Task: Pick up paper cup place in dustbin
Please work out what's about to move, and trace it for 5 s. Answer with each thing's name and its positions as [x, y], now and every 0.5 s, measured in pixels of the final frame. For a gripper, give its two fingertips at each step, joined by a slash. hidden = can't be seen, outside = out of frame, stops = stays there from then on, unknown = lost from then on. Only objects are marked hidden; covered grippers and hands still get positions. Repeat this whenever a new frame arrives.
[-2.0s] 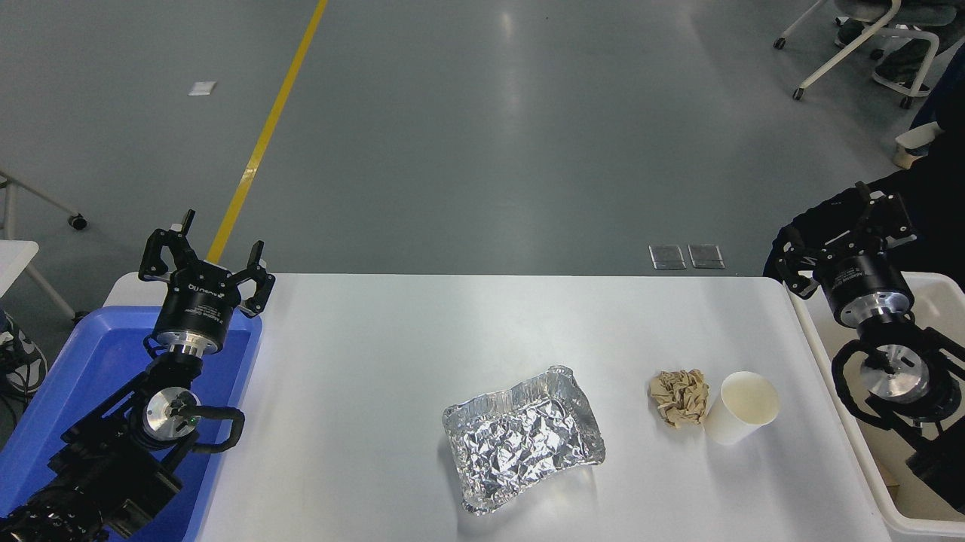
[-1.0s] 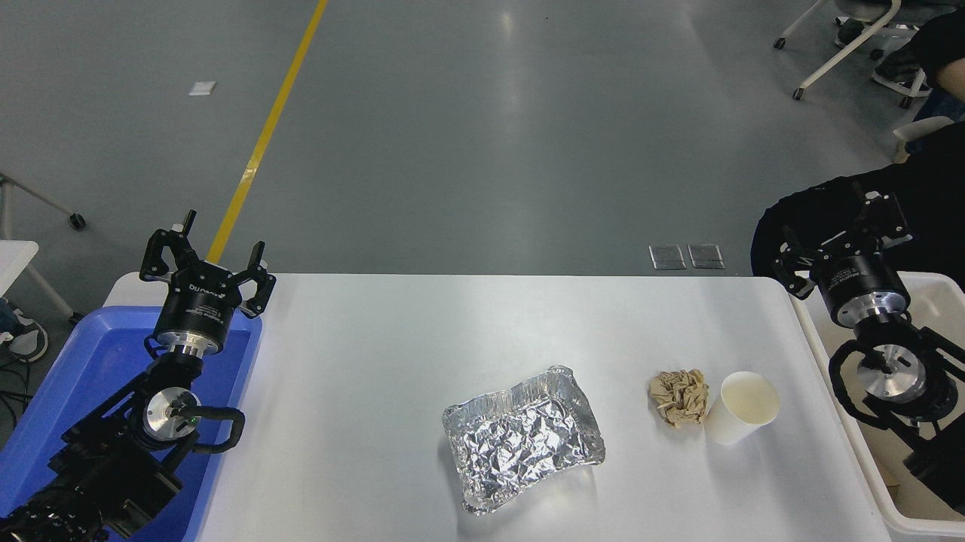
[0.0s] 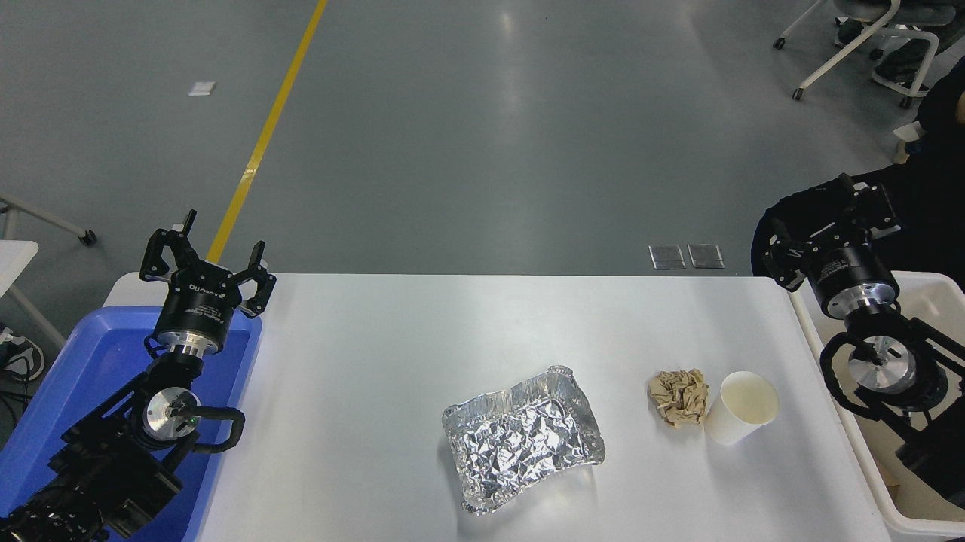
white paper cup: [742, 408] [742, 408] [742, 408] [742, 408] [742, 408] [742, 408] [742, 408] [742, 408] [742, 408] [742, 408] [754, 382]
robot's right gripper: [838, 178]/[776, 219] [872, 105]/[824, 164] [795, 82]/[816, 136] [694, 180]/[755, 201] [688, 257]/[763, 272] [688, 270]/[766, 284] [752, 357]/[828, 368] [761, 375]/[828, 386] [756, 392]/[819, 405] [774, 410]/[774, 410] [779, 389]/[779, 389]

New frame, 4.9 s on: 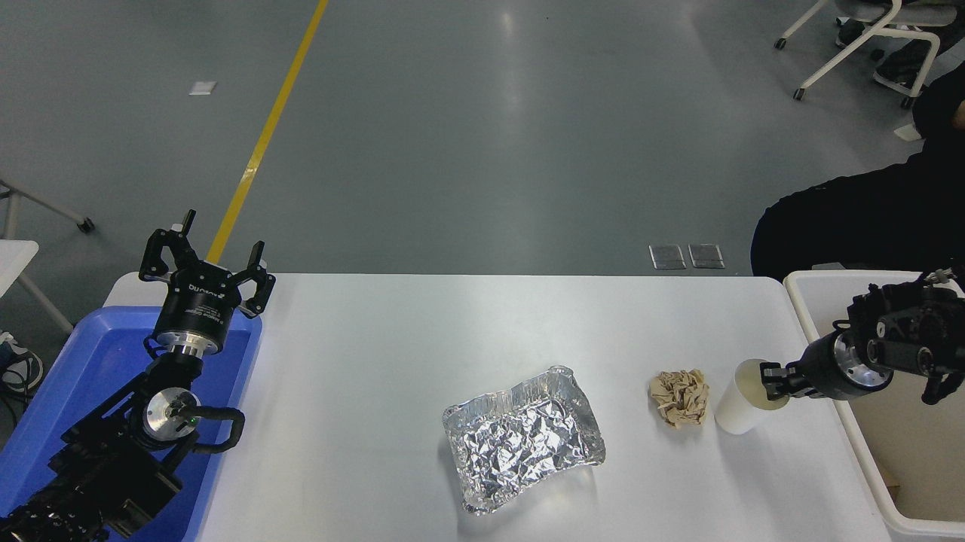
white paper cup: [749, 396] [773, 325] [772, 227] [762, 204] [791, 190] [863, 202] [932, 247] [944, 332] [932, 372] hidden hidden
robot's right gripper: [776, 396]/[776, 396] [805, 332]/[805, 332] [801, 220]/[801, 220] [794, 196]/[794, 196] [801, 204]/[801, 204] [907, 198]/[907, 198] outside outside outside [939, 366]/outside [846, 262]/[896, 301]

